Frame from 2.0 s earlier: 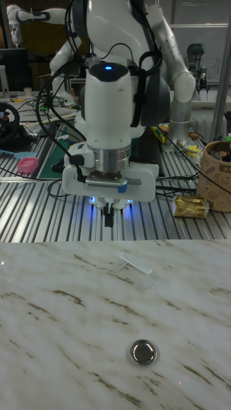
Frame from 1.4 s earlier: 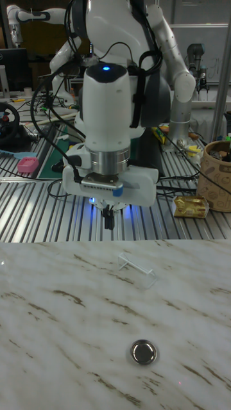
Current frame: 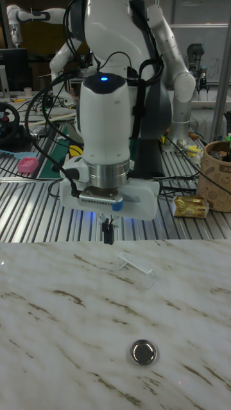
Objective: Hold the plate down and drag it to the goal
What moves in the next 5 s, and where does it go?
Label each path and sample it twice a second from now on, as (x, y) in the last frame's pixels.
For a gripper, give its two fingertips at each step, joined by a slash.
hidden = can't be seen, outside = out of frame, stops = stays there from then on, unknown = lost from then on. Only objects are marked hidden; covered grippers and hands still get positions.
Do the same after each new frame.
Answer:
black two-finger gripper: (106, 244)/(111, 244) (106, 245)/(111, 246) (108, 247)/(113, 248) (111, 250)/(115, 251) (120, 262)/(125, 263) (127, 273)/(131, 275) (130, 283)/(135, 284) (132, 293)/(136, 295) (135, 307)/(139, 309) (138, 318)/(142, 320) (139, 323)/(144, 325)

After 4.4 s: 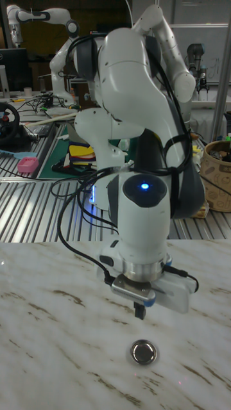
black two-finger gripper: (138, 317)/(142, 319) (139, 322)/(143, 324) (140, 327)/(145, 329) (141, 330)/(146, 332) (142, 332)/(147, 334) (144, 339)/(148, 340) (146, 346)/(150, 347) (144, 348)/(148, 350) (142, 351)/(146, 353) (141, 351)/(145, 352) (140, 348)/(145, 350)

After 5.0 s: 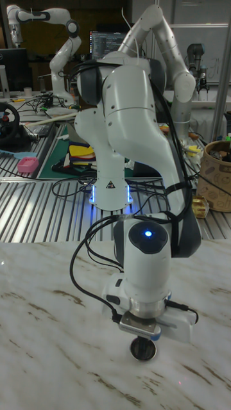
small round metal plate: (143, 349) (141, 343) (139, 336) (137, 332) (134, 328) (132, 324) (131, 322) (129, 319) (128, 317) (127, 316) (127, 314)
black two-finger gripper: (140, 348)/(145, 350) (138, 342)/(142, 344) (135, 335)/(139, 336) (133, 330)/(137, 332) (131, 326)/(135, 328) (129, 322)/(133, 324) (127, 320)/(131, 321) (125, 318)/(129, 319) (123, 316)/(127, 317) (124, 314)/(128, 315) (124, 312)/(128, 313)

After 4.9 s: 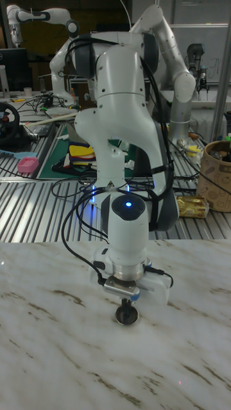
small round metal plate: (127, 315) (127, 309) (125, 304) (124, 301) (123, 300) (121, 299) stops
black two-finger gripper: (125, 313)/(129, 314) (124, 307)/(128, 308) (123, 302)/(127, 303) (122, 299)/(126, 300) (121, 296)/(125, 298) (120, 294)/(124, 295) (119, 292)/(123, 293) (118, 293)/(122, 294) (116, 300)/(120, 301) (113, 307)/(117, 308) (112, 309)/(116, 311)

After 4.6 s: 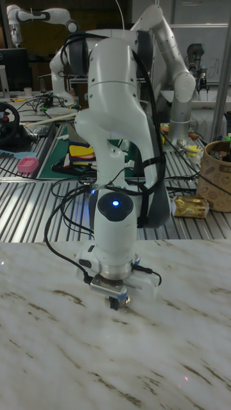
small round metal plate: (119, 298) (119, 298) (119, 298) (119, 298) (121, 293) (124, 288) (127, 284) (129, 281) (131, 278) (133, 277) (133, 276)
black two-finger gripper: (112, 308)/(116, 310) (112, 309)/(116, 311) (111, 310)/(115, 312) (110, 312)/(114, 313) (112, 306)/(116, 308) (114, 301)/(118, 302) (116, 295)/(119, 297) (117, 291)/(121, 292) (119, 287)/(123, 288) (120, 285)/(124, 287) (121, 285)/(125, 286)

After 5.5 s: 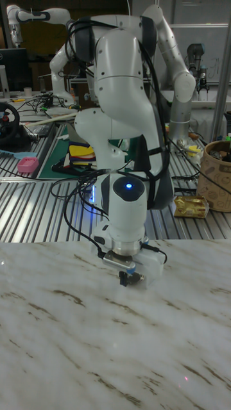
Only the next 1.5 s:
black two-finger gripper: (121, 285)/(125, 286) (118, 282)/(122, 284) (115, 281)/(119, 282) (114, 269)/(119, 270)

